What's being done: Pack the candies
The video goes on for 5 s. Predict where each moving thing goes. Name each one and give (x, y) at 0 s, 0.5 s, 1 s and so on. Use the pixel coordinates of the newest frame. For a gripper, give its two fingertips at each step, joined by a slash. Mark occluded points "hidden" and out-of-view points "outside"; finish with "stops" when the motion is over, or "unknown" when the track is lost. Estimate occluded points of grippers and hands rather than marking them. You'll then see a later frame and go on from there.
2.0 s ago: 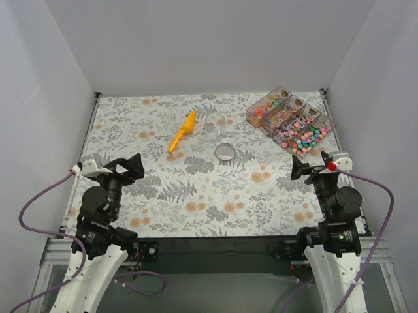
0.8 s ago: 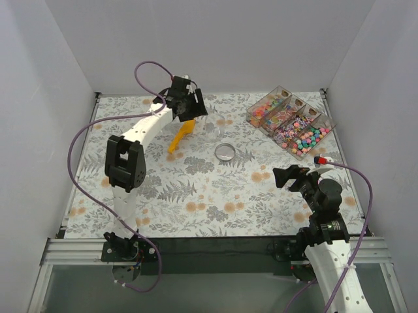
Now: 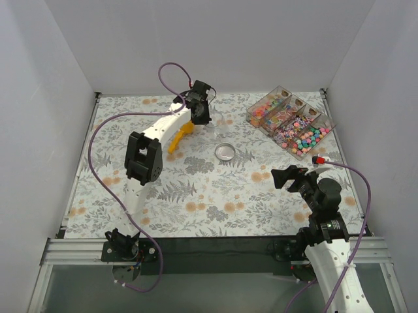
clear plastic jar: (216, 125) (202, 135) (200, 185) (202, 196) stops
round metal lid: (225, 152) (225, 152) (225, 152) (225, 152) (225, 152) (225, 152) (217, 153) (189, 158) (179, 160) stops
clear divided candy tray: (290, 122) (290, 122) (290, 122) (290, 122) (290, 122) (290, 122) (290, 122) (290, 122) (290, 122) (290, 122) (281, 128)
robot's left gripper: (204, 124)/(206, 124) (190, 134)/(191, 134) (185, 183)/(187, 183) (186, 187)/(196, 189) (196, 140)/(212, 140) (211, 145)/(221, 146) (213, 149)/(216, 149) (201, 154)/(202, 154) (167, 160)/(169, 160) (156, 161)/(167, 159) (149, 156)/(162, 152)
robot's right gripper: (273, 169)/(291, 169) (273, 170)/(291, 169) (271, 171)/(289, 170) (266, 175)/(283, 174) (265, 176)/(282, 175) (265, 177)/(282, 176) (265, 177)/(282, 176) (265, 177)/(282, 176) (267, 176)/(285, 176) (283, 147)/(305, 151) (294, 130)/(308, 134)

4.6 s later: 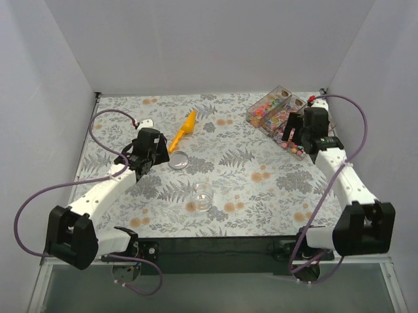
clear divided candy tray: (290, 122) (279, 129) (269, 136) (256, 144) (237, 159) (245, 158) stops
robot's left gripper: (150, 157)/(164, 154) (148, 155)/(162, 151) (148, 155)/(162, 151) (148, 154)/(161, 151) (148, 154)/(161, 151) (148, 154)/(161, 151) (151, 156)/(164, 153) (160, 146)/(177, 143) (166, 146)/(180, 145) (174, 143)/(181, 143) (174, 143)/(179, 142)
robot's right gripper: (288, 134)/(309, 139) (295, 131)/(305, 135) (298, 136)/(298, 136) (267, 161)/(268, 161) (255, 173)/(255, 173) (251, 172)/(254, 176) (243, 177)/(247, 181) (238, 168)/(251, 173) (243, 176)/(256, 176) (239, 177)/(251, 176) (238, 178)/(250, 178)

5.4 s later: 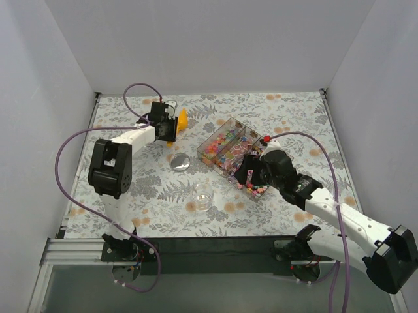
yellow plastic scoop: (178, 126) (190, 126) (203, 131) (212, 137) (215, 139) (219, 145) (221, 148) (224, 144) (227, 145) stops
robot's left gripper: (171, 138)/(176, 138) (173, 128)/(178, 129) (187, 137)/(192, 141) (189, 142)/(193, 147) (195, 144)/(198, 150) (199, 149)/(201, 154) (198, 151)/(199, 156) (199, 147)/(208, 165) (195, 136)/(209, 153) (199, 148)/(210, 163) (204, 147)/(212, 159)
robot's right gripper: (235, 173)/(252, 173) (233, 142)/(250, 146) (224, 130)/(239, 138) (237, 120)/(246, 130) (231, 125)/(239, 134) (230, 133)/(234, 139) (232, 140)/(232, 140) (234, 139)/(234, 139) (240, 136)/(240, 136) (242, 138)/(242, 138) (242, 140)/(242, 140)

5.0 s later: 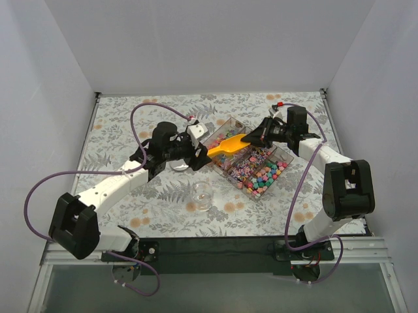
yellow plastic scoop: (228, 145) (227, 146) (228, 148) (228, 149) (225, 150) (220, 150) (211, 145) (202, 141) (203, 143) stops
robot's left gripper: (204, 148)/(212, 160) (206, 150)/(213, 161) (207, 151)/(212, 159) (209, 155)/(212, 160) (208, 157)/(211, 162) (207, 157)/(210, 161) (193, 150)/(198, 154) (190, 143)/(194, 147) (191, 142)/(195, 146) (194, 142)/(198, 146) (194, 141)/(198, 145)
robot's right gripper: (242, 139)/(242, 139) (242, 141)/(242, 141) (242, 141)/(242, 141) (242, 143)/(242, 143) (242, 146)/(242, 146) (241, 146)/(243, 149) (255, 133)/(261, 135) (272, 135)/(279, 135) (261, 135)/(267, 134) (214, 140)/(217, 139) (211, 144)/(214, 143)

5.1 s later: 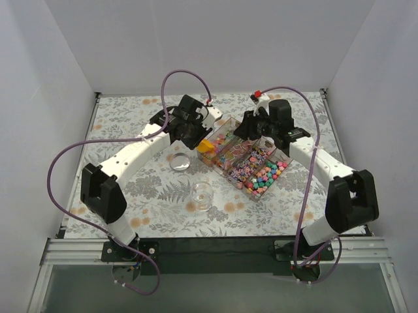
yellow plastic scoop: (201, 144) (204, 143) (203, 145) (203, 146) (206, 145) (212, 142) (216, 140) (217, 140) (217, 141) (216, 142) (213, 145)
robot's left gripper: (194, 141)/(198, 145) (199, 138)/(202, 142) (198, 140)/(201, 144) (198, 140)/(201, 145) (200, 140)/(203, 144) (204, 142)/(207, 146) (209, 142)/(212, 146) (210, 145)/(213, 149) (210, 146)/(214, 149) (210, 146)/(213, 149) (206, 148)/(210, 151)
robot's right gripper: (233, 132)/(238, 131) (247, 141)/(252, 139) (256, 136)/(263, 133) (254, 137)/(258, 135) stops

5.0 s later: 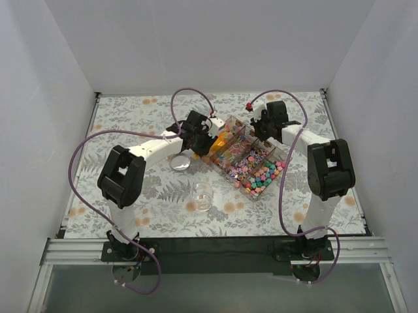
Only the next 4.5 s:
clear plastic jar: (202, 196) (202, 196) (202, 196) (202, 196) (202, 196) (202, 196) (202, 196) (202, 196) (201, 193) (209, 188)
yellow plastic scoop: (213, 145) (212, 143) (211, 141) (210, 139) (205, 140) (200, 142) (195, 144) stops
robot's left gripper: (205, 150)/(208, 153) (204, 146)/(208, 149) (203, 146)/(207, 149) (200, 143)/(204, 146) (194, 139)/(199, 142) (186, 146)/(190, 149) (181, 152)/(185, 155) stops
robot's right gripper: (256, 134)/(256, 134) (256, 134)/(256, 134) (255, 135)/(258, 133) (255, 135)/(263, 130) (251, 132)/(261, 129) (226, 169)/(235, 166) (212, 183)/(220, 180) (206, 186)/(212, 184) (209, 182)/(209, 182) (221, 174)/(221, 174)

